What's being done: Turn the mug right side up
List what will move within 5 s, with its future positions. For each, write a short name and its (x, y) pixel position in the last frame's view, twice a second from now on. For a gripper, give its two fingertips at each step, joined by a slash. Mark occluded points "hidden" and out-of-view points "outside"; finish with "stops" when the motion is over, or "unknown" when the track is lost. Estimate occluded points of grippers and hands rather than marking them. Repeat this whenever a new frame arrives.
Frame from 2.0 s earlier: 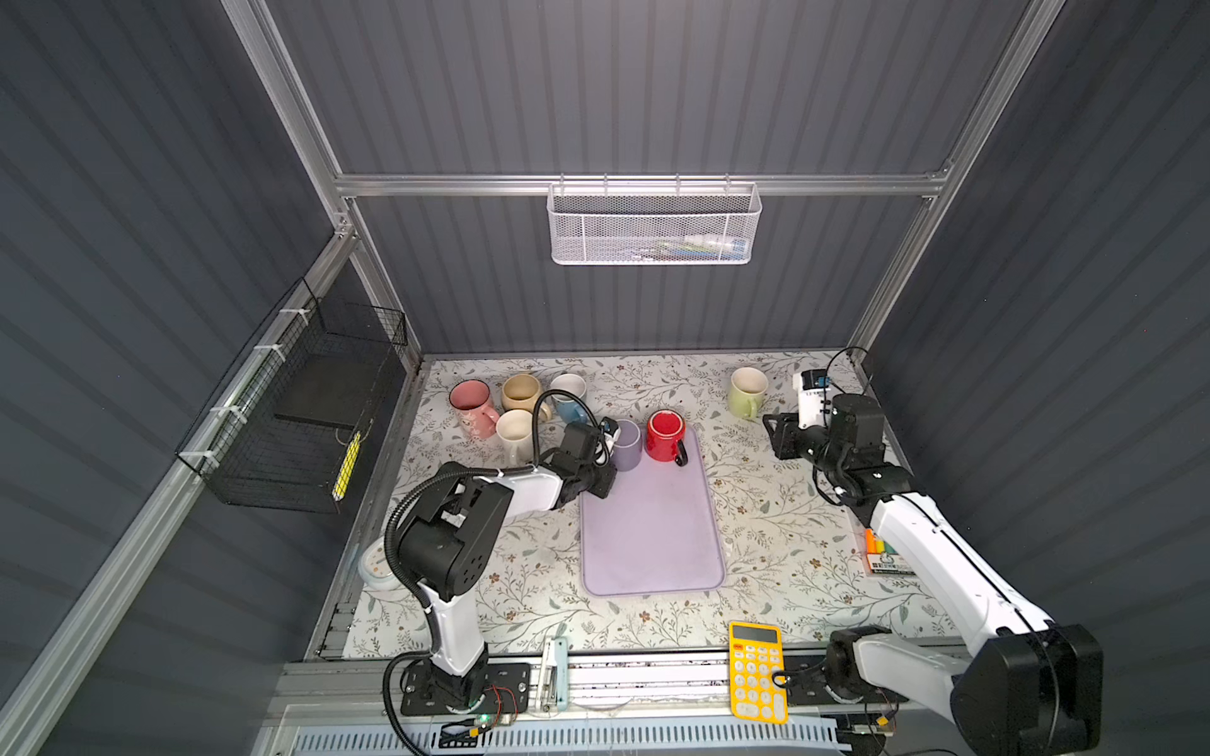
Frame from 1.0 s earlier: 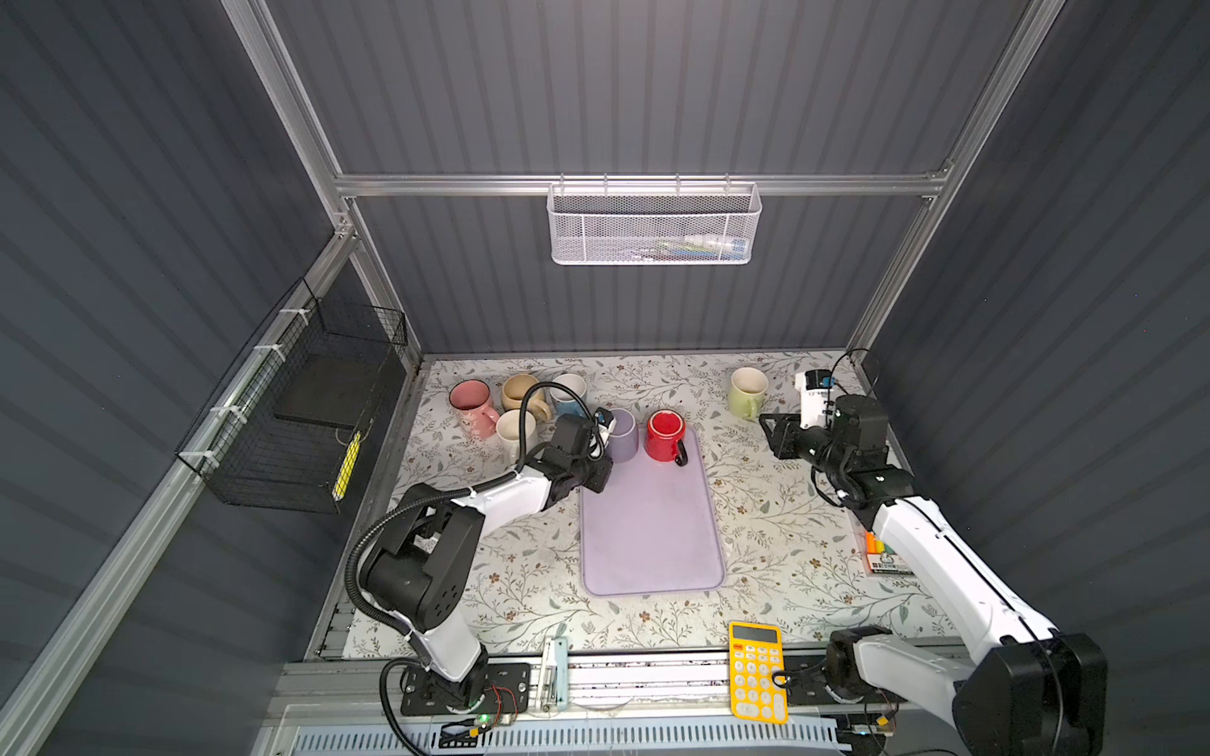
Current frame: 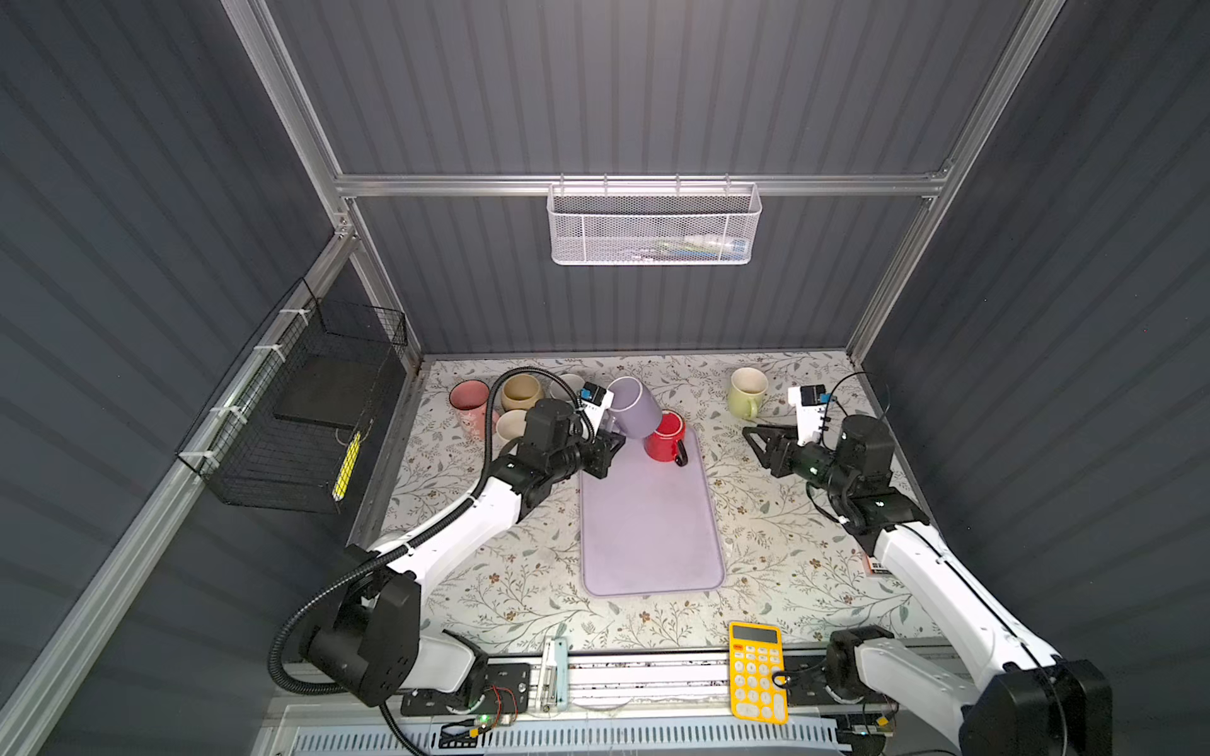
purple mug: (633, 406) (650, 399) (659, 400) (666, 393) (670, 390) (674, 390) (676, 391) (681, 393) (682, 402) (689, 416) (710, 434)
robot's left gripper: (620, 437)/(625, 440) (639, 431)/(644, 433) (649, 435)/(654, 437) (659, 426)/(663, 428) (664, 423)/(667, 424) (668, 425)/(672, 427) (671, 425)/(674, 427) (674, 426)/(676, 427) (665, 425)/(676, 430) (639, 408)/(655, 415) (614, 408)/(632, 415)
robot's right gripper: (745, 430)/(758, 428) (730, 438)/(740, 433) (710, 438)/(716, 429) (685, 432)/(688, 423) (682, 420)/(682, 411) (679, 411)/(678, 402) (678, 407)/(676, 401) (677, 404)/(677, 402) (675, 407)/(674, 406) (684, 416)/(684, 416) (704, 432)/(705, 432)

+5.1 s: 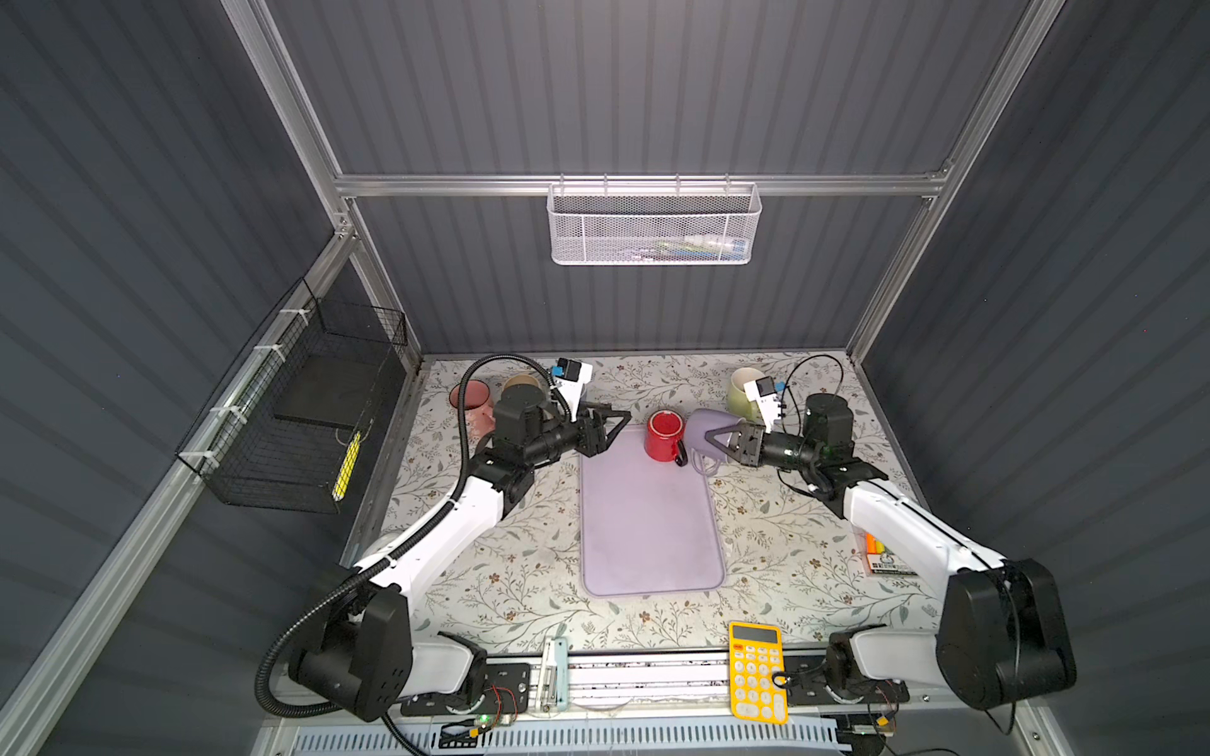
purple mug: (713, 437) (754, 452) (781, 450) (794, 439) (797, 420) (799, 404) (790, 398) (783, 393) stops
robot's left gripper: (613, 409)/(630, 416) (597, 416)/(618, 423) (587, 429)/(608, 437) (591, 454)/(613, 465) (591, 460)/(613, 471) (600, 467)/(623, 478) stops
robot's right gripper: (707, 435)/(708, 435) (746, 451)/(750, 452) (773, 453)/(777, 453) (780, 438)/(784, 438) (786, 416)/(790, 416) (784, 401)/(788, 401) (772, 398)/(776, 398) (767, 393)/(776, 393) (764, 386)/(776, 385) (773, 378)/(787, 378) (734, 414)/(748, 410)

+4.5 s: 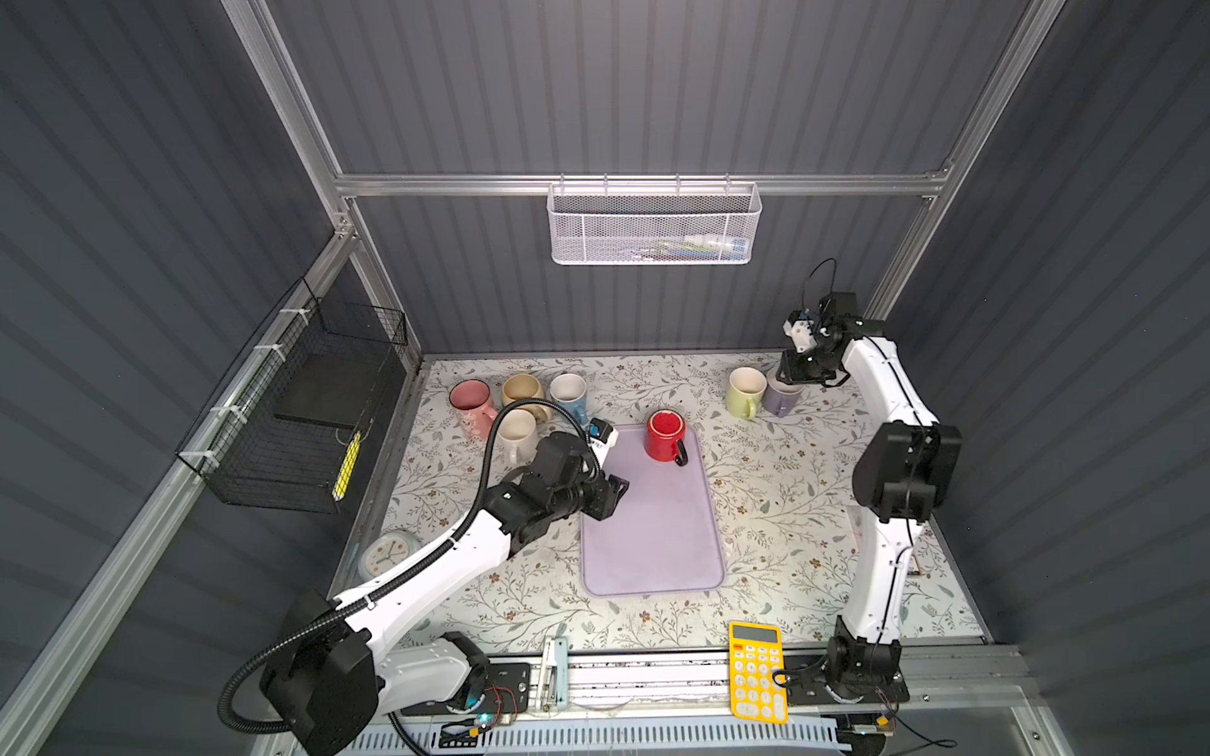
robot's left gripper: (605, 475)/(628, 487) (601, 468)/(626, 479) (593, 464)/(619, 473) (586, 465)/(614, 474) (595, 469)/(624, 480) (625, 462)/(654, 474) (649, 461)/(677, 473) (652, 463)/(680, 472) (651, 464)/(676, 472) (657, 462)/(670, 466) (659, 462)/(665, 464)
robot's right gripper: (775, 378)/(789, 377) (728, 419)/(742, 414) (694, 447)/(705, 441) (672, 463)/(683, 459) (690, 448)/(702, 444) (734, 448)/(747, 447) stops

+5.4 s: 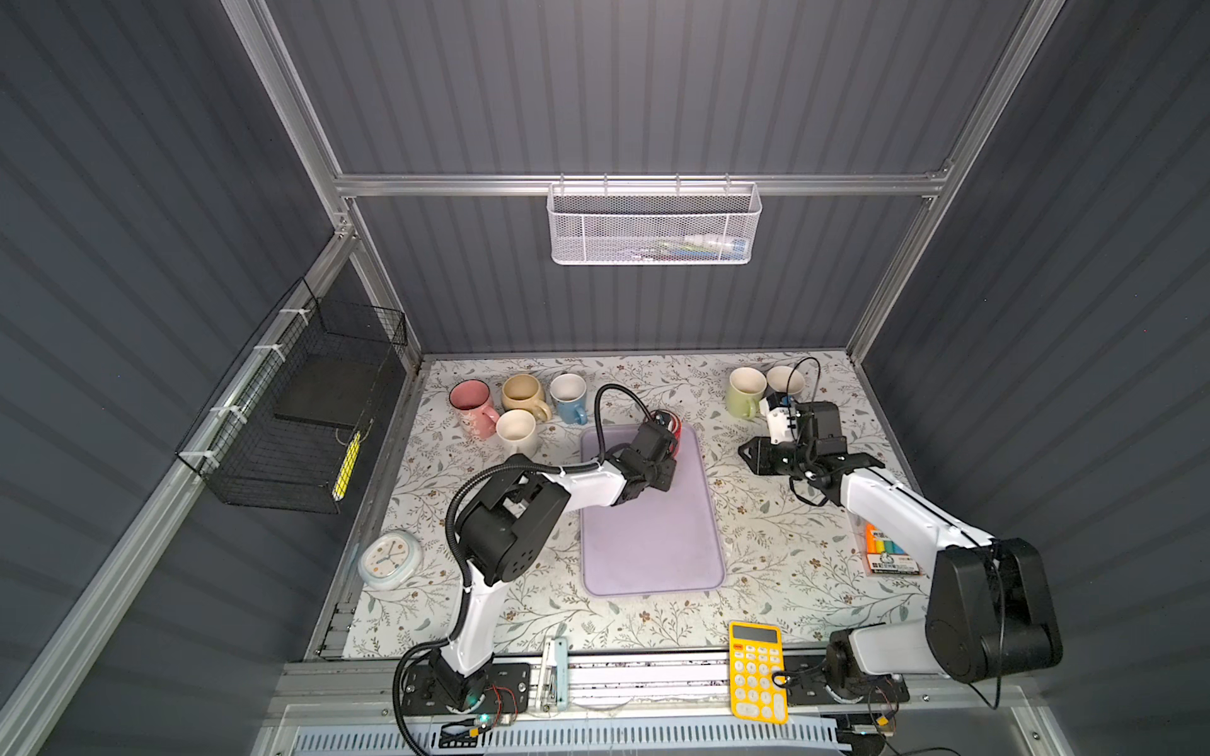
red mug: (664, 437) (662, 437) (662, 438) (663, 440) (663, 430) (658, 413) (657, 404) (662, 399) stops
robot's left gripper: (658, 462)/(664, 463) (648, 464)/(659, 467) (650, 464)/(656, 466) (649, 467)/(655, 469) (645, 460)/(651, 462) (643, 440)/(648, 442) (644, 437)/(649, 439) (648, 431)/(652, 433) stops
robot's right gripper: (739, 451)/(750, 451) (740, 452)/(750, 452) (741, 453)/(751, 454) (741, 453)/(751, 454) (742, 452)/(752, 452) (737, 449)/(747, 449) (724, 448)/(735, 448) (708, 443)/(717, 438) (685, 431)/(691, 424) (673, 413)/(676, 406) (668, 408)/(669, 402)

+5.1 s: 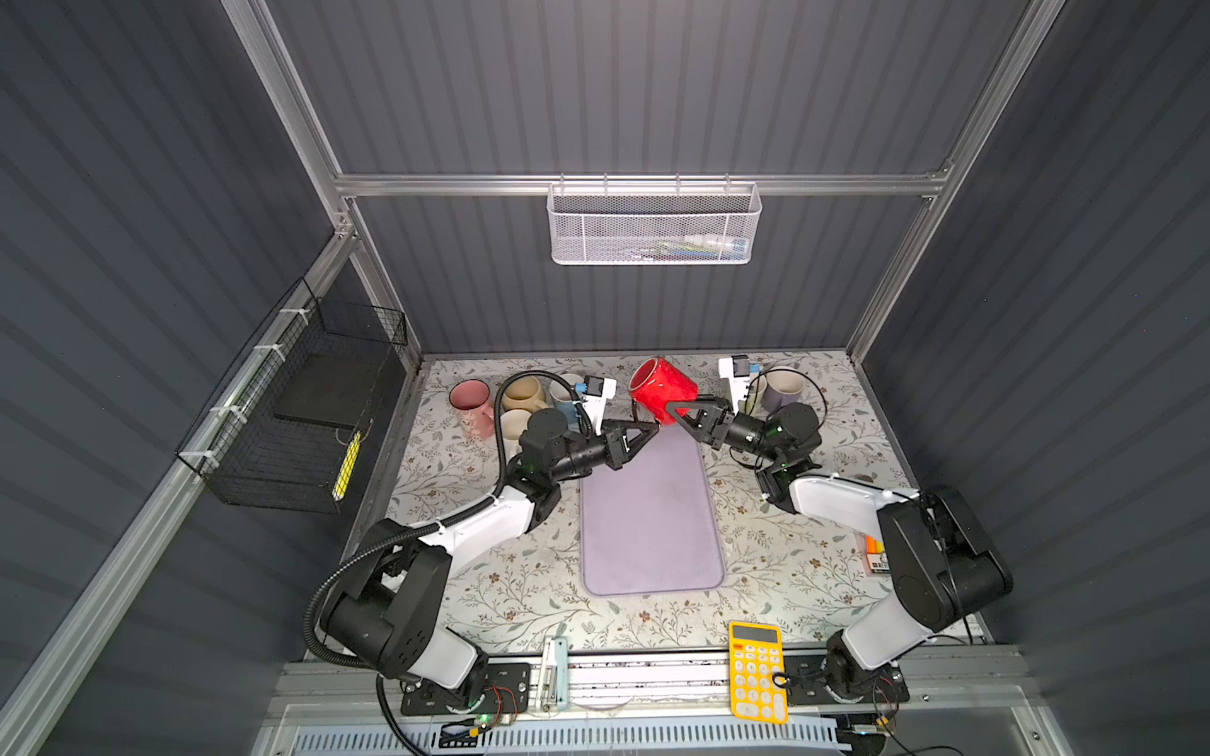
red mug: (662, 391) (660, 389) (659, 393) (658, 397) (662, 407) (678, 424) (706, 441) (741, 452) (774, 453) (805, 441) (826, 420)
robot's left gripper: (653, 426)/(656, 427) (653, 425)/(656, 426) (651, 424)/(657, 426) (642, 420)/(656, 424) (620, 412)/(639, 418) (591, 411)/(617, 418) (570, 429)/(599, 440) (564, 437)/(593, 452) stops
robot's right gripper: (665, 406)/(666, 401) (663, 405)/(662, 403) (662, 402)/(661, 401) (660, 405)/(660, 404) (662, 411)/(662, 411) (672, 424)/(674, 424) (697, 444)/(699, 444) (727, 451)/(731, 451) (752, 462)/(755, 461) (784, 443)/(788, 442) (806, 422)/(810, 421)

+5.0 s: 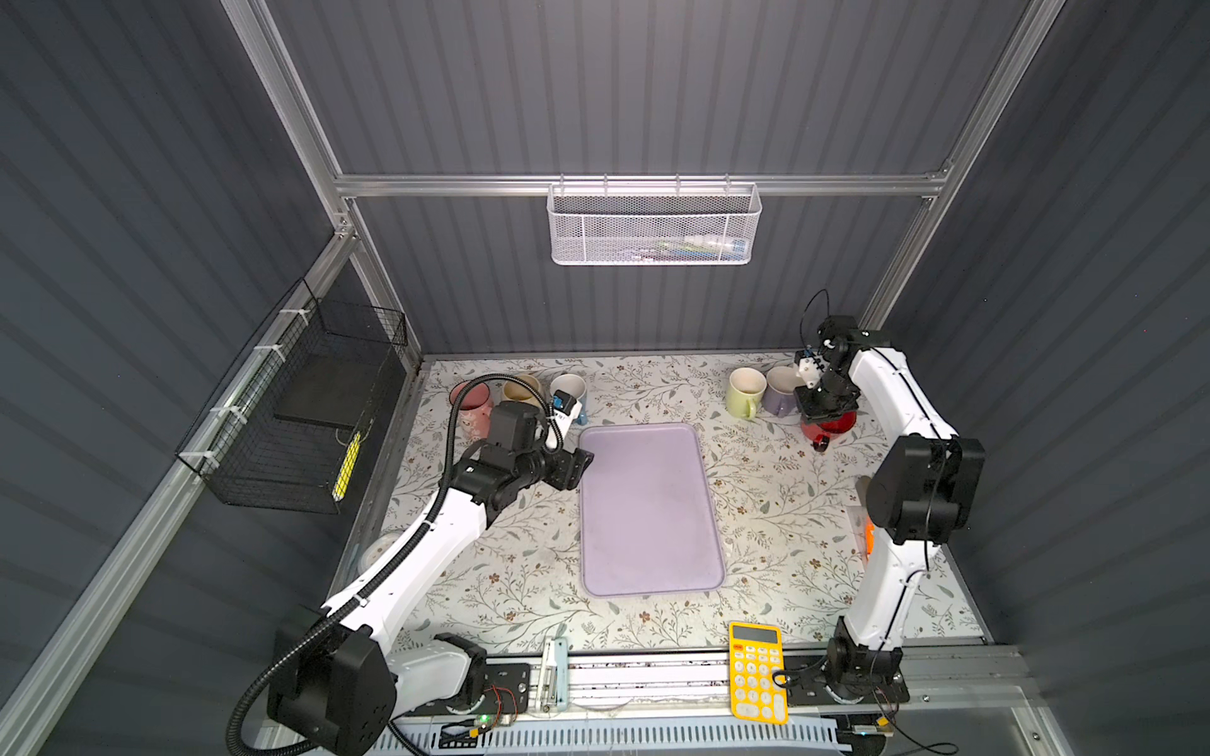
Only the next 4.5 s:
red mug: (826, 420) (831, 408) (834, 397) (828, 395) stops
robot's right gripper: (806, 422)/(810, 421) (814, 409)/(818, 408) (814, 397)/(817, 396) (808, 399)/(812, 398) (807, 395)/(813, 394) (807, 389)/(815, 387) (806, 387)/(817, 386) (804, 382)/(819, 380) (810, 359)/(828, 357) (799, 373)/(820, 370)

